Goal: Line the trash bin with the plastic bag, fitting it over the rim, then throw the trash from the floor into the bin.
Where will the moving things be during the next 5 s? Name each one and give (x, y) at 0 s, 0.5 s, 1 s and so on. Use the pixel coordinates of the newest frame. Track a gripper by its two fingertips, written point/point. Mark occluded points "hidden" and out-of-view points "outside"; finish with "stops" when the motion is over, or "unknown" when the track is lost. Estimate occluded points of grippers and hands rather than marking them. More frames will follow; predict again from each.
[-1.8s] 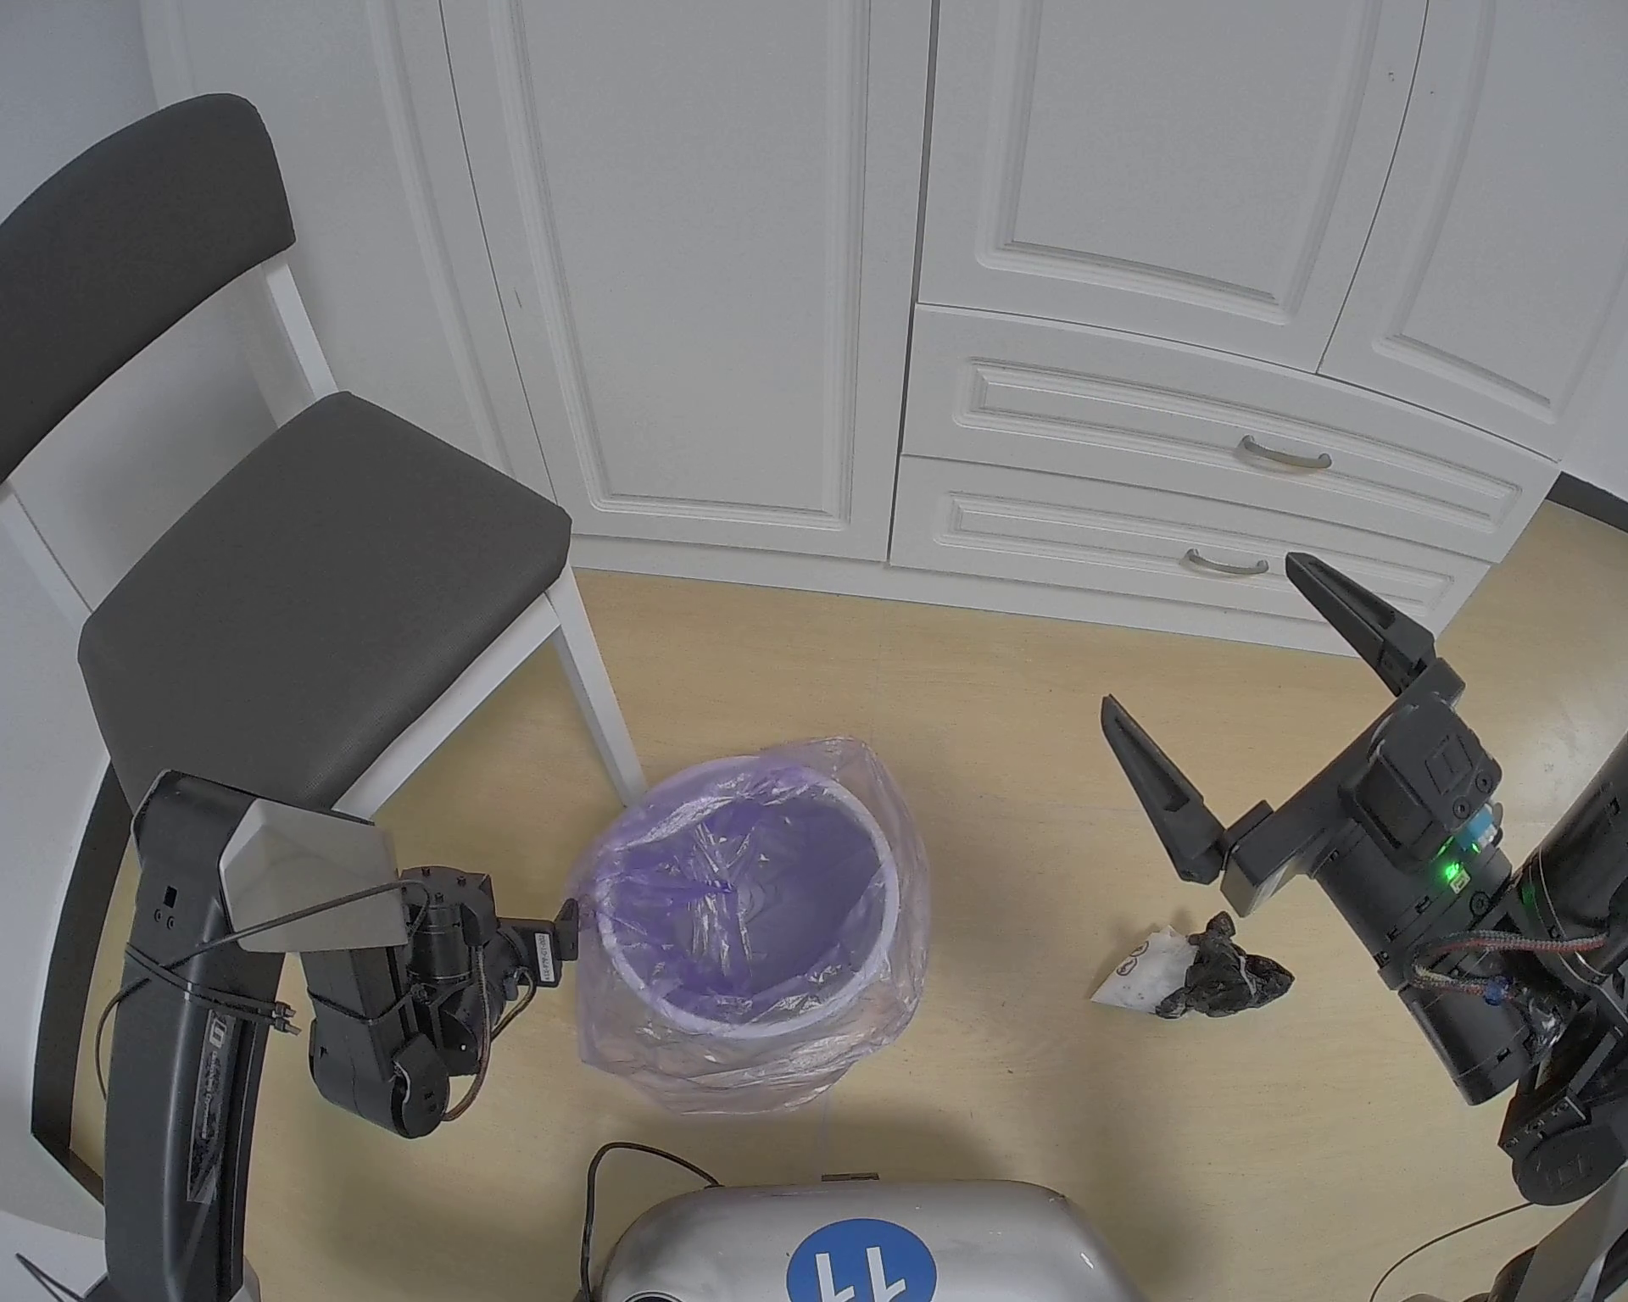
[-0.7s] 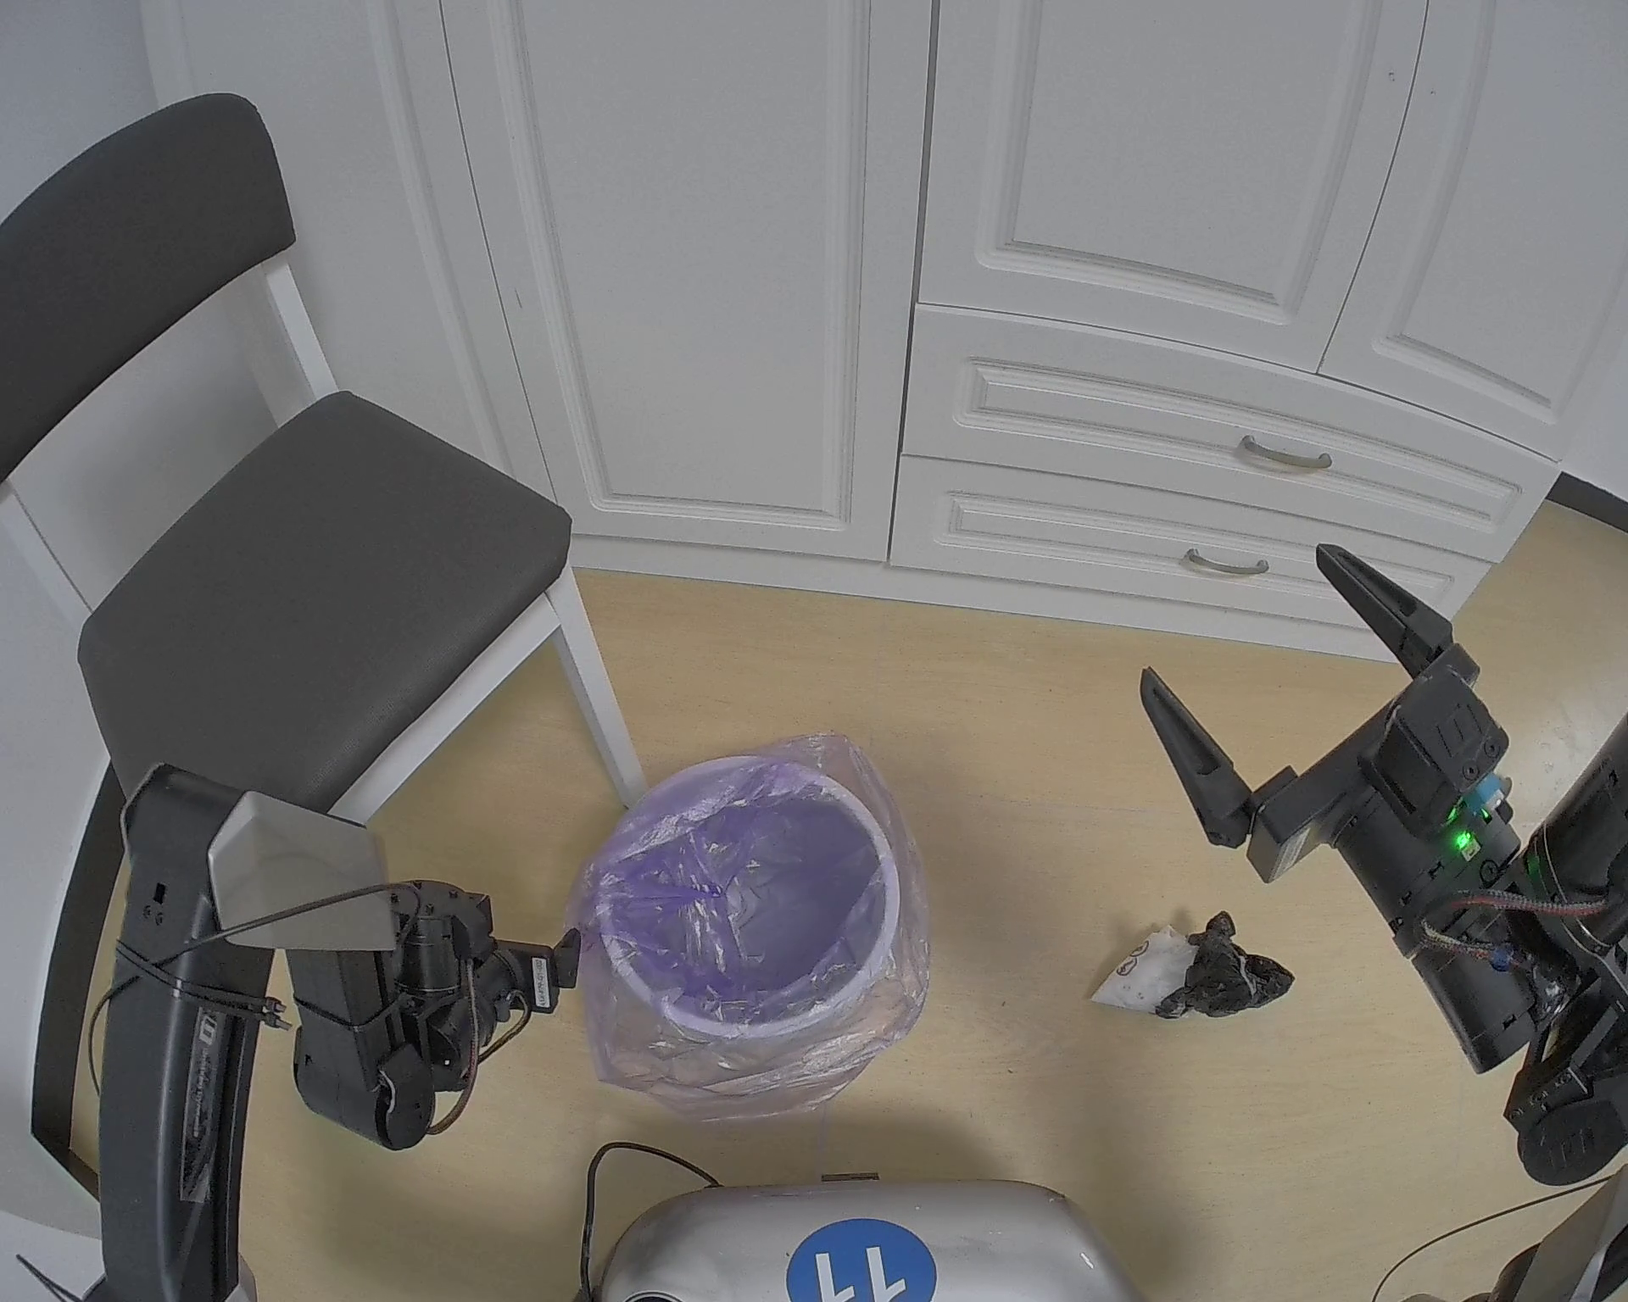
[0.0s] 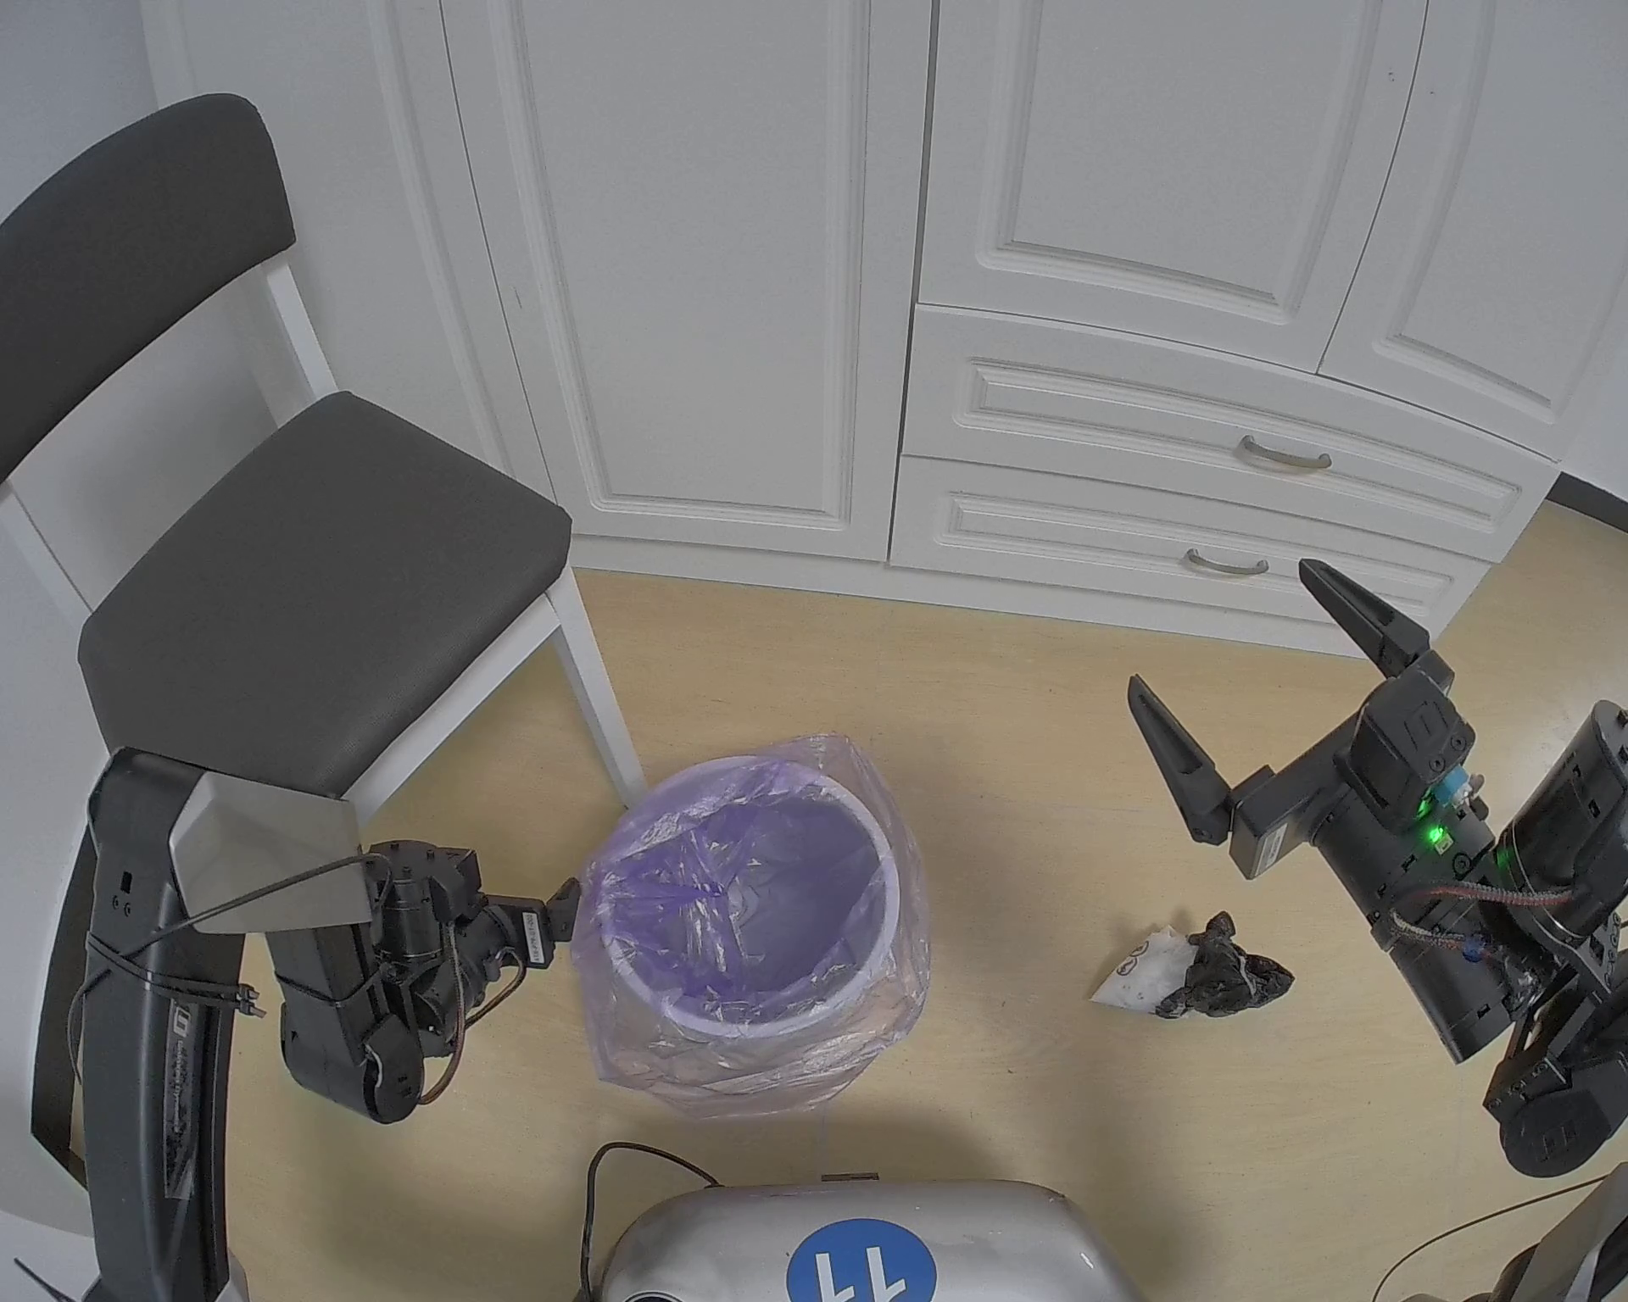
robot's left gripper: (466, 874)/(570, 881) (493, 881)/(591, 880) (494, 866)/(590, 863) (442, 889)/(549, 902) (517, 819)/(637, 851) (560, 792)/(673, 821) (544, 759)/(656, 771) (513, 758)/(624, 763) (511, 795)/(616, 792) (492, 815)/(593, 803) (477, 827)/(582, 816)
robot's right gripper: (1142, 683)/(1304, 571) (1136, 665)/(1295, 565) (1140, 662)/(1294, 565) (1172, 633)/(1328, 541) (1198, 619)/(1354, 530) (1191, 632)/(1341, 547) (1193, 627)/(1342, 545) (1192, 632)/(1340, 549) (1184, 642)/(1332, 557) (1176, 655)/(1322, 569) (1166, 665)/(1310, 577)

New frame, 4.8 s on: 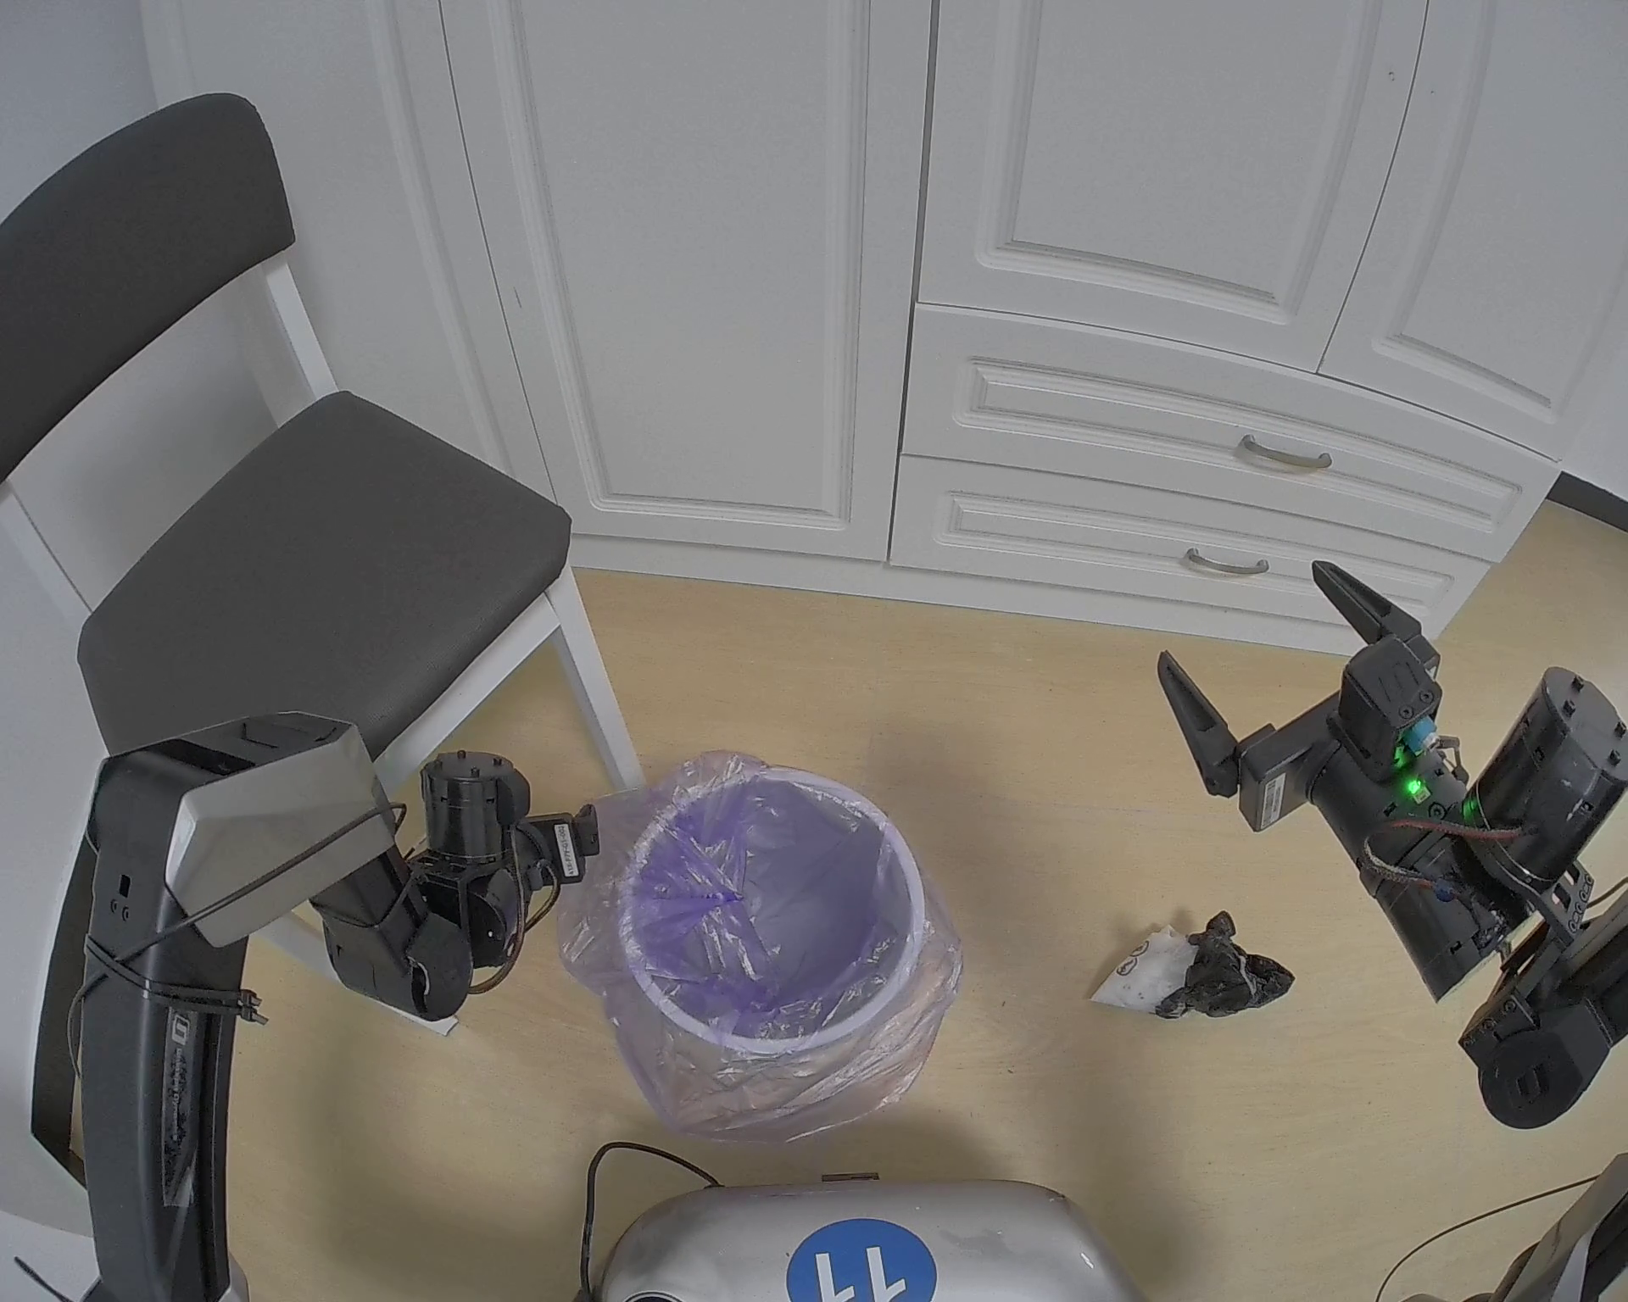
robot's left gripper: (479, 821)/(582, 809) (490, 888)/(593, 886) (506, 901)/(603, 906) (503, 892)/(600, 896) (465, 917)/(567, 923) (435, 896)/(549, 908) (395, 890)/(523, 914) (373, 858)/(499, 876) (388, 885)/(517, 911) stops
robot's right gripper: (1170, 660)/(1315, 573) (1162, 670)/(1307, 582) (1167, 672)/(1305, 591) (1127, 766)/(1242, 708) (1110, 773)/(1219, 744) (1201, 719)/(1315, 676) (1333, 761)/(1439, 714) (1275, 857)/(1370, 827) (1239, 955)/(1321, 938) (1215, 993)/(1294, 982) (1231, 994)/(1237, 993)

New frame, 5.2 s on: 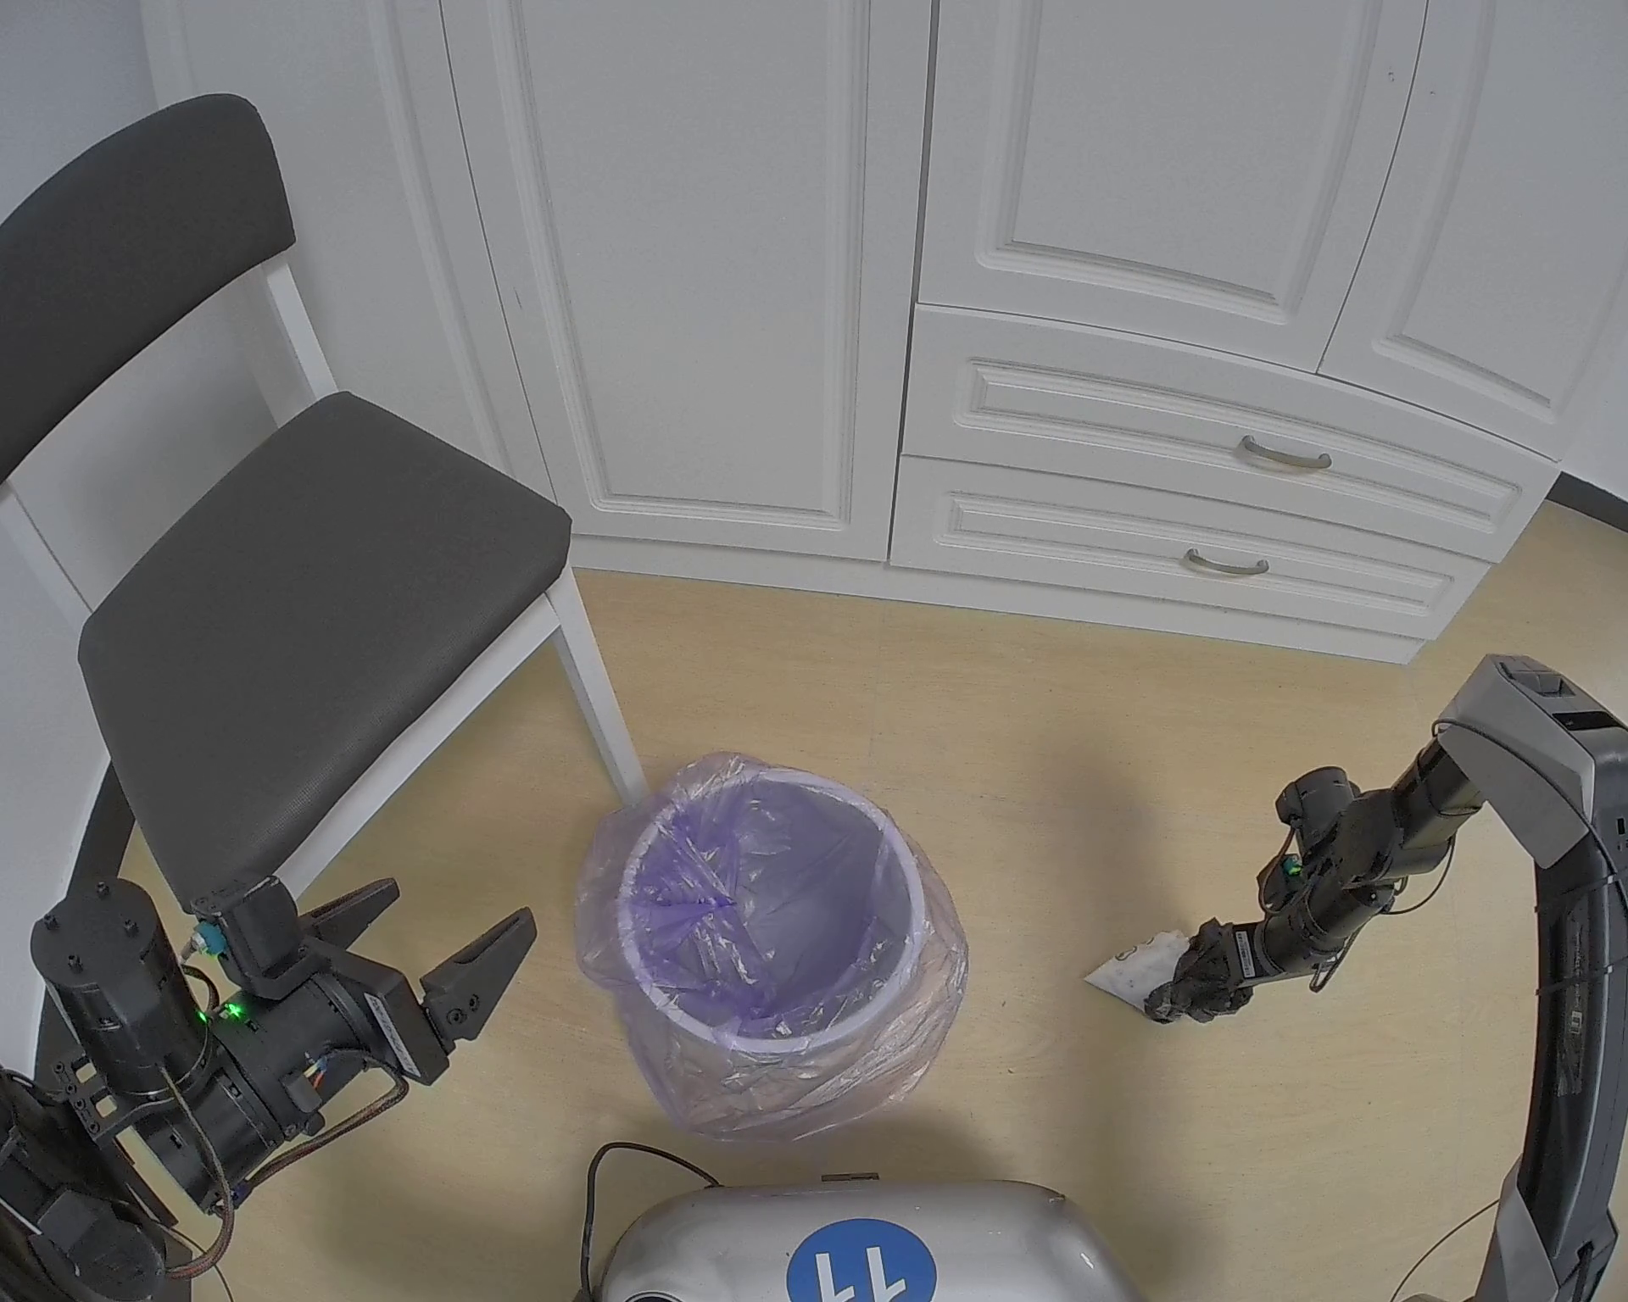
crumpled black and white wrapper: (1178, 974) (1229, 877) (1160, 773) (938, 811) (790, 882) (773, 933) (755, 935) (714, 876) (698, 827) (715, 821) (733, 840)
robot's left gripper: (393, 888)/(523, 916) (380, 871)/(510, 902) (359, 847)/(492, 886) (343, 831)/(477, 875) stops
robot's right gripper: (1236, 988)/(1240, 988) (1290, 891)/(1295, 889) (1238, 756)/(1243, 752) (943, 744)/(950, 741) (766, 878)/(772, 877) (748, 927)/(754, 927) (732, 933)/(737, 933) (675, 859)/(681, 859) (651, 799)/(656, 799) (680, 770)/(686, 770) (755, 858)/(761, 857)

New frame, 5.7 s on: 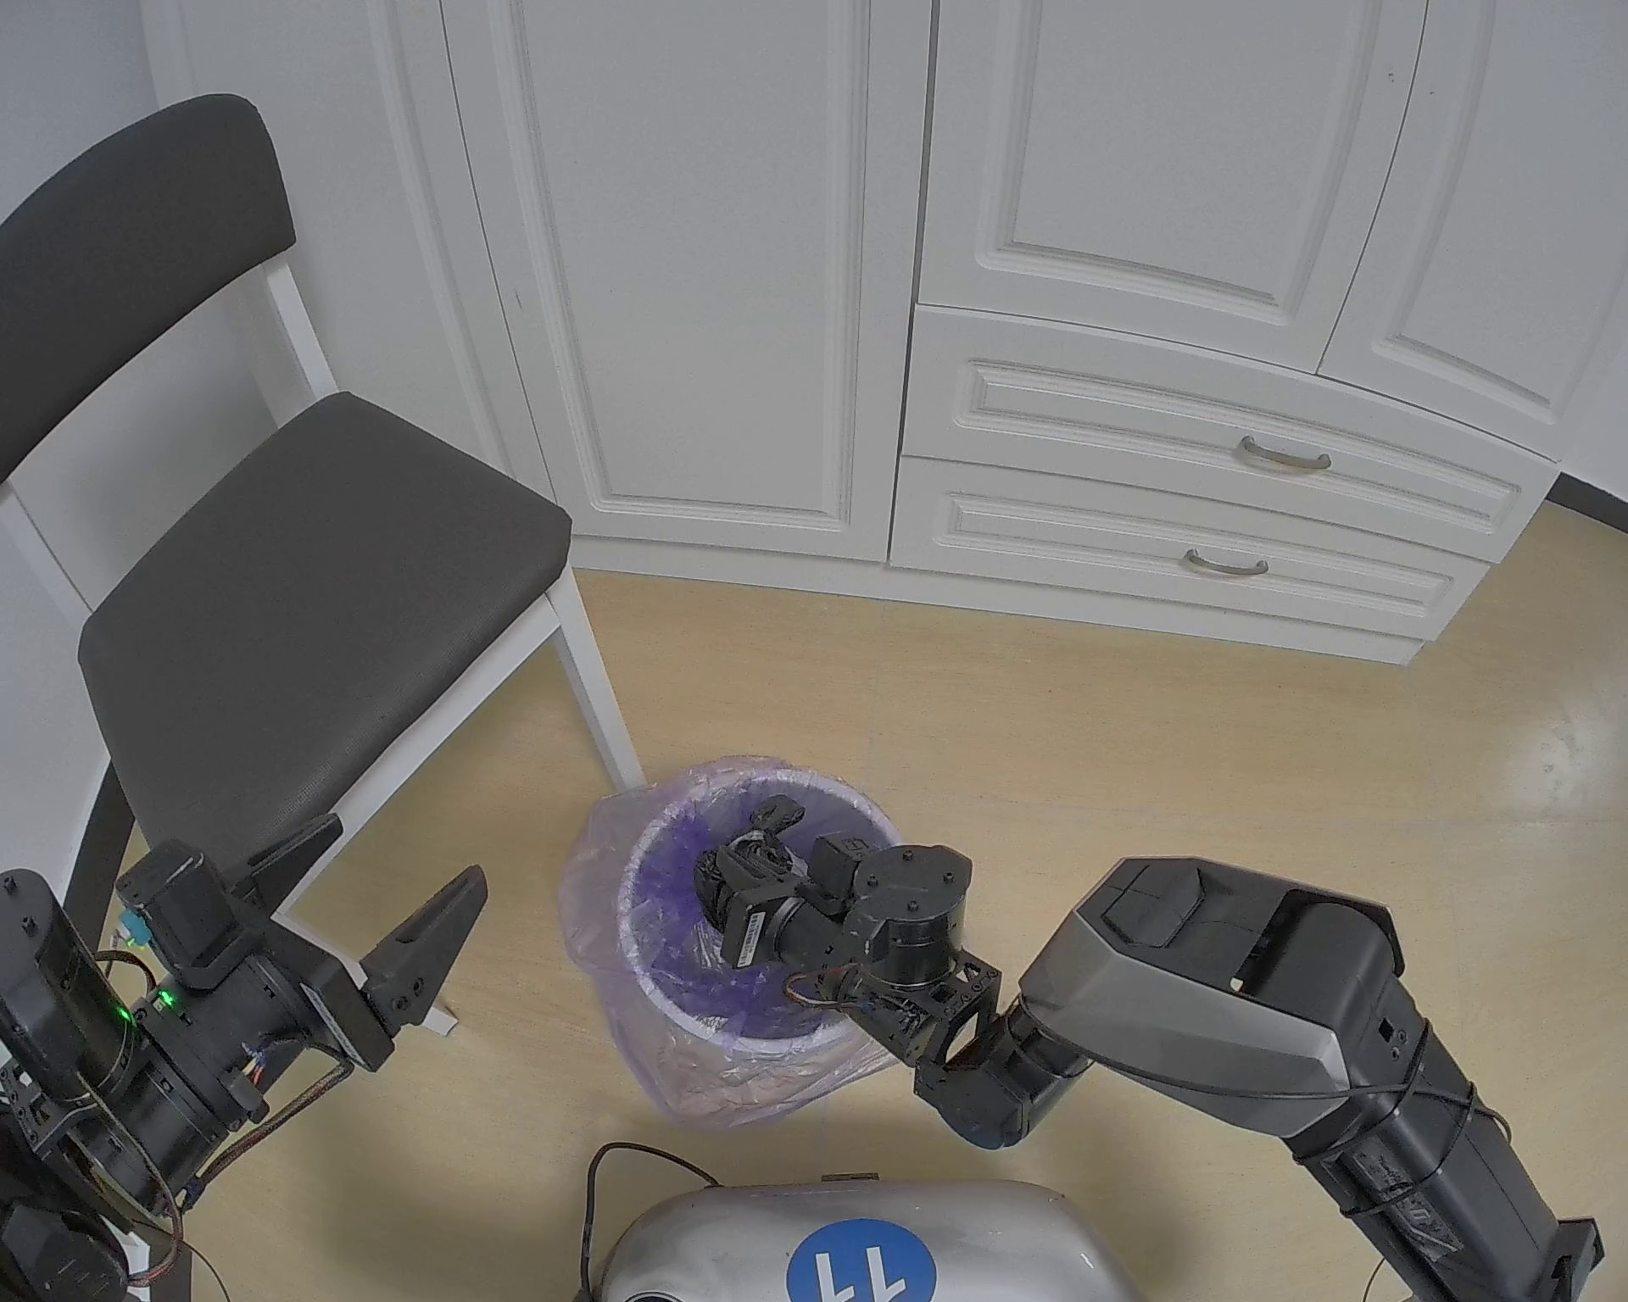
crumpled black and white wrapper: (756, 870) (753, 879) (756, 901) (763, 890) (792, 890) (779, 910) (766, 930) (758, 943) stops
robot's left gripper: (335, 825)/(472, 874) (336, 826)/(474, 875) (337, 827)/(475, 876) (336, 826)/(474, 875) (345, 835)/(484, 887) (387, 885)/(532, 950) (426, 950)/(569, 1006) (465, 992)/(597, 1024) (454, 901)/(575, 903) (478, 938)/(587, 950) (474, 975)/(585, 993)
robot's right gripper: (725, 854)/(730, 853) (719, 870)/(724, 869) (725, 891)/(731, 890) (715, 883)/(738, 879) (689, 873)/(798, 850) (675, 830)/(799, 778) (800, 840)/(934, 793) (999, 772)/(1132, 732) (1109, 726)/(1245, 686) (1116, 721)/(1252, 681) (1122, 748)/(1257, 703)

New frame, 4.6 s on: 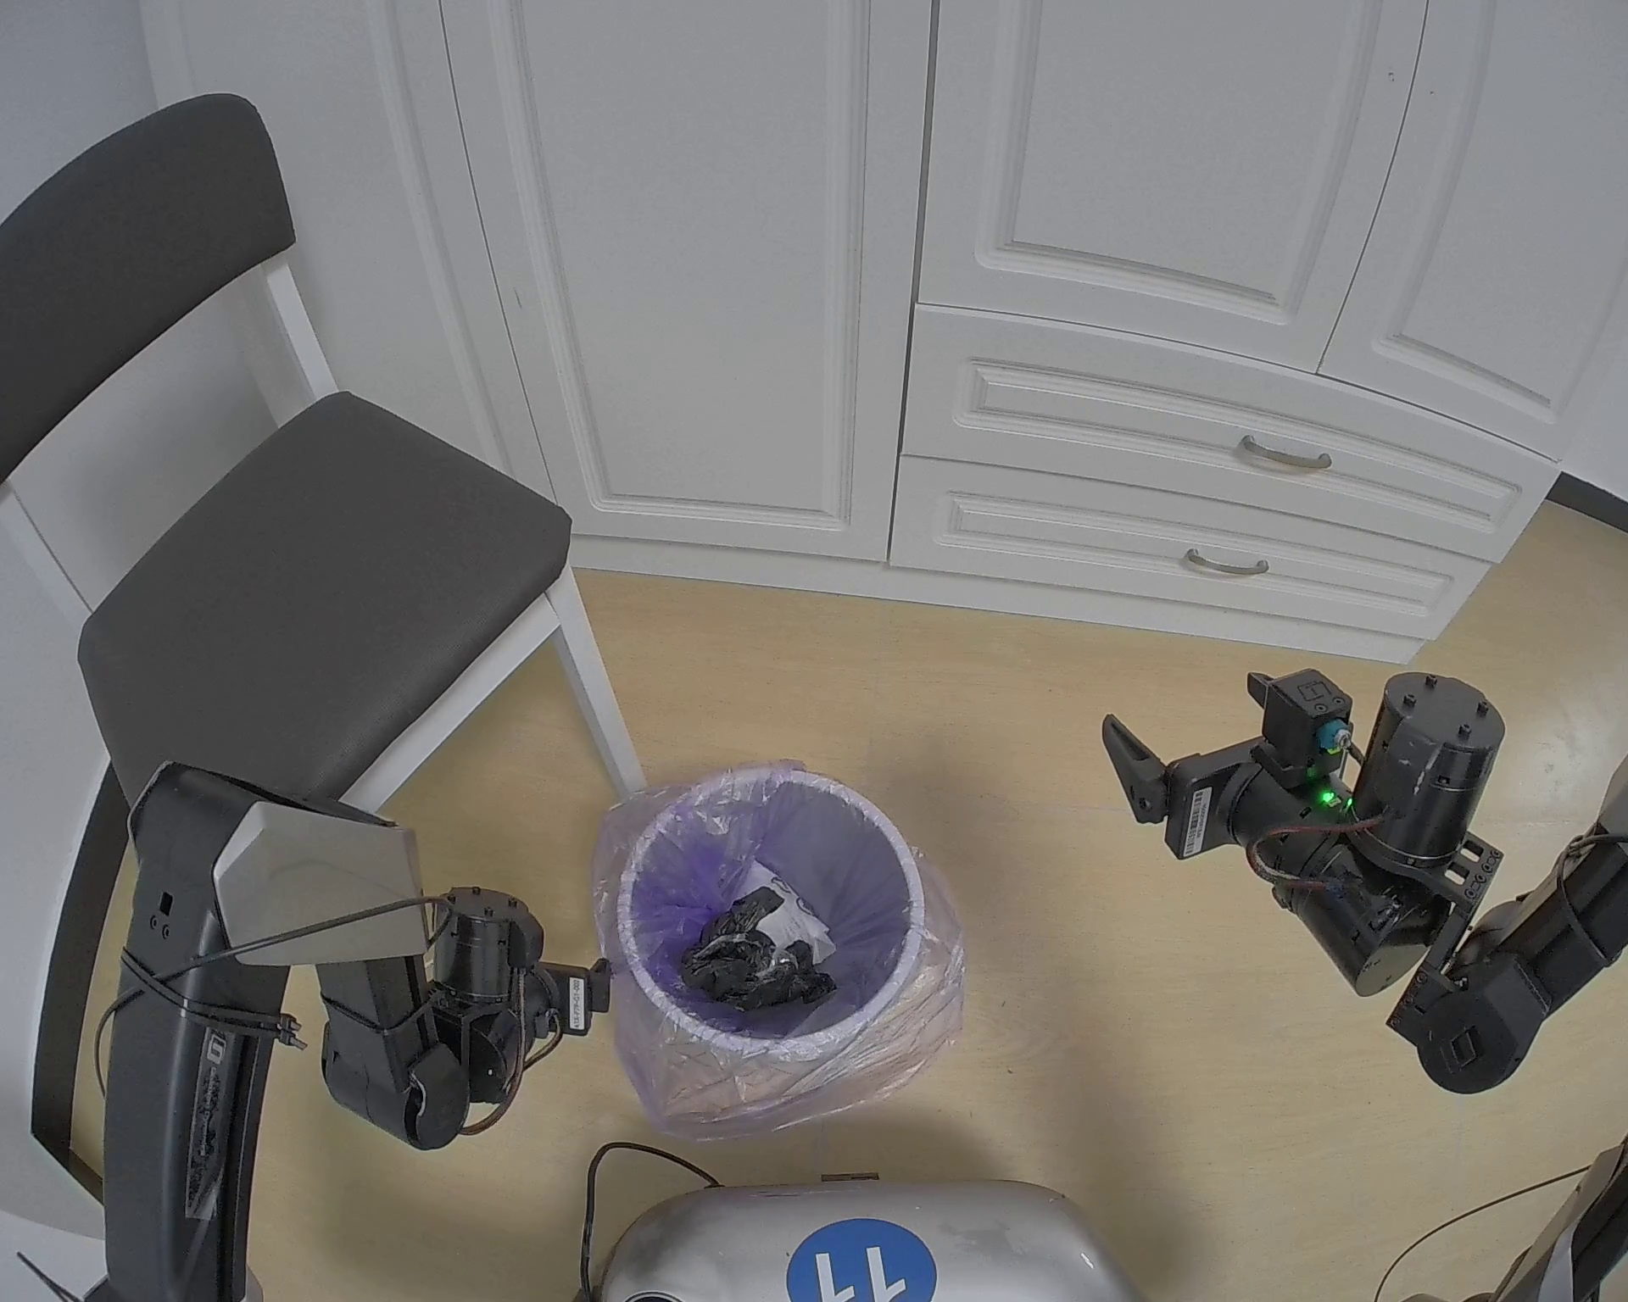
robot's left gripper: (490, 949)/(599, 964) (456, 1012)/(570, 1035) (408, 990)/(540, 1023) (290, 943)/(429, 988) (106, 907)/(226, 933) outside/(8, 892) outside outside/(6, 1013) (17, 1069)/(121, 1099) (43, 1082)/(143, 1114) (70, 1091)/(187, 1150)
robot's right gripper: (1115, 724)/(1250, 683) (1133, 772)/(1267, 721) (1225, 929)/(1352, 849) (1392, 999)/(1507, 915) (1593, 950)/outside outside outside outside outside outside (1567, 1056)/outside

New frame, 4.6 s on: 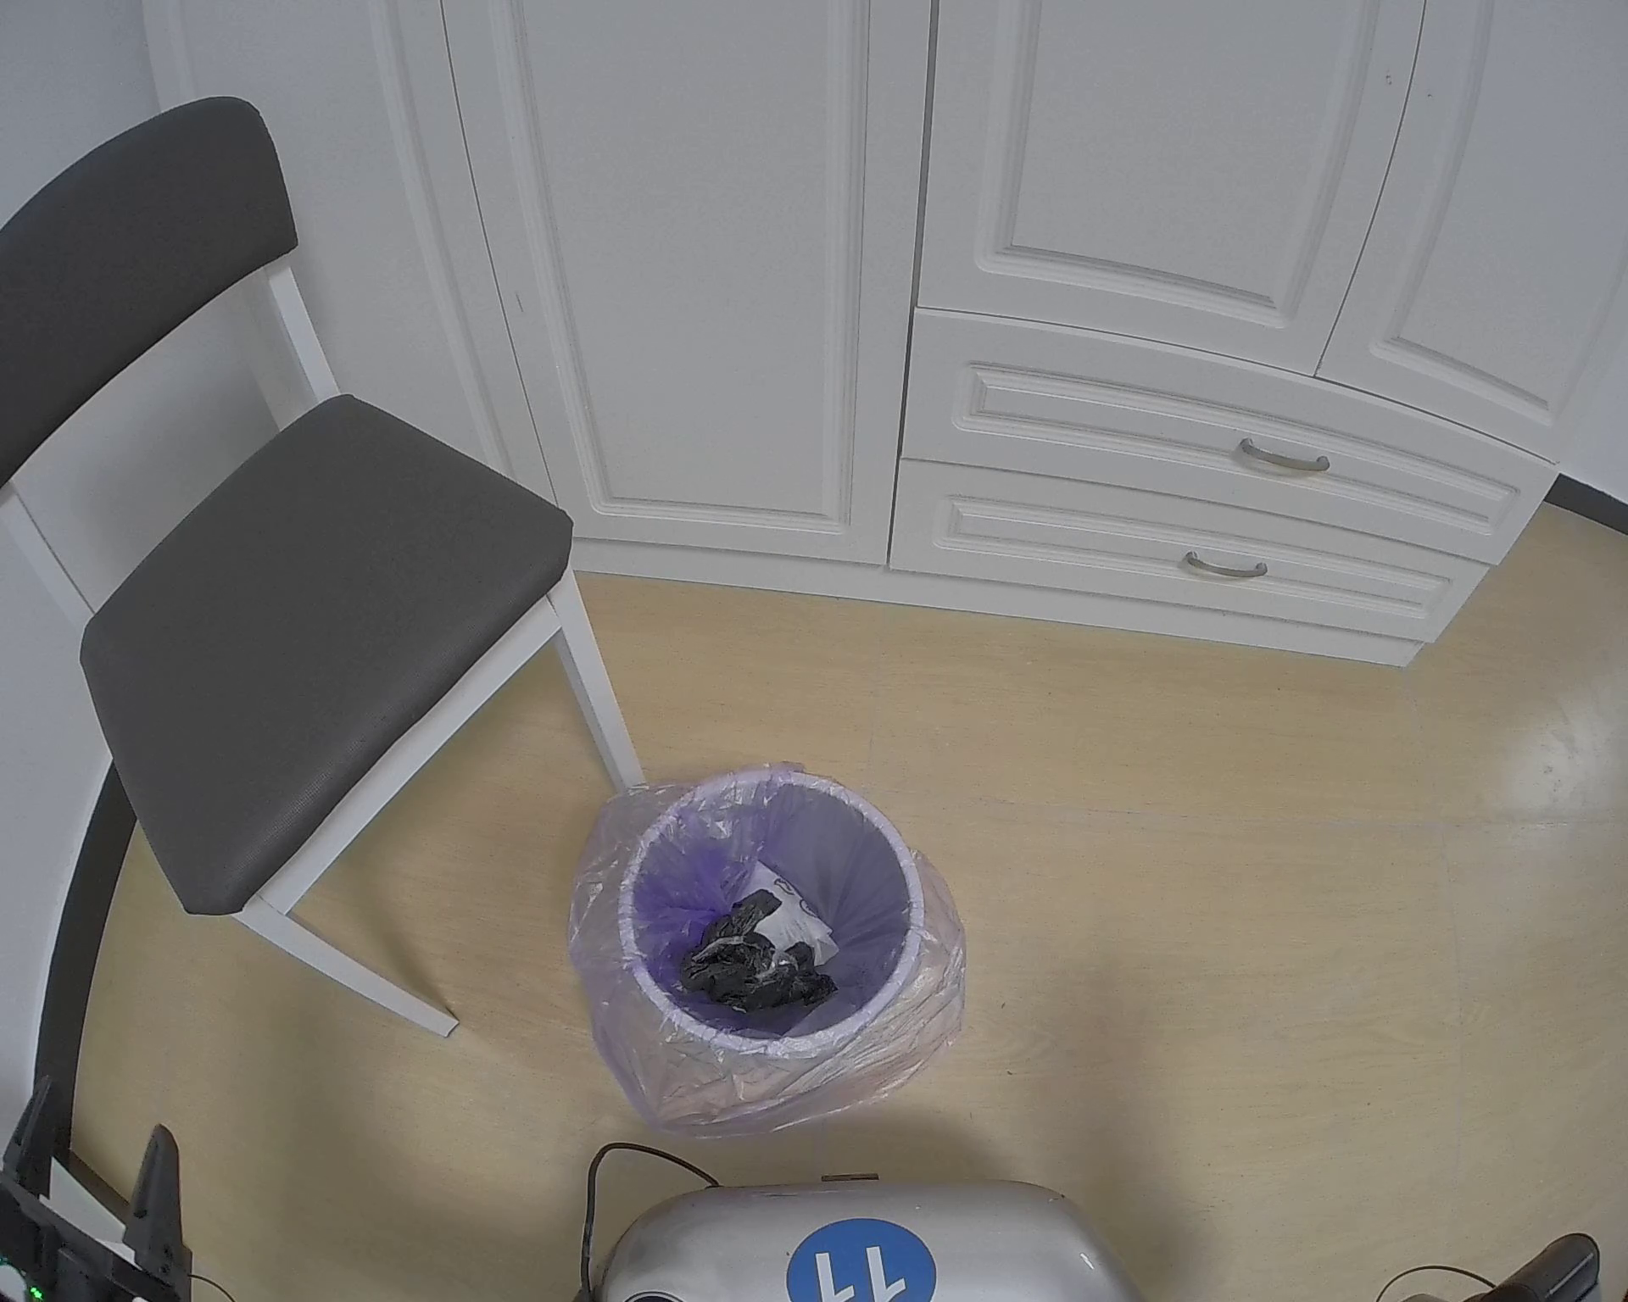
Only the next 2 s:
robot's left gripper: (54, 1084)/(160, 1127) (70, 1091)/(187, 1150) (70, 1090)/(187, 1150) (71, 1091)/(187, 1149) (64, 1090)/(177, 1142)
robot's right gripper: outside (1552, 1071)/outside (1542, 1080)/outside (1512, 1112)/(1600, 1051) (1513, 1111)/(1601, 1050)

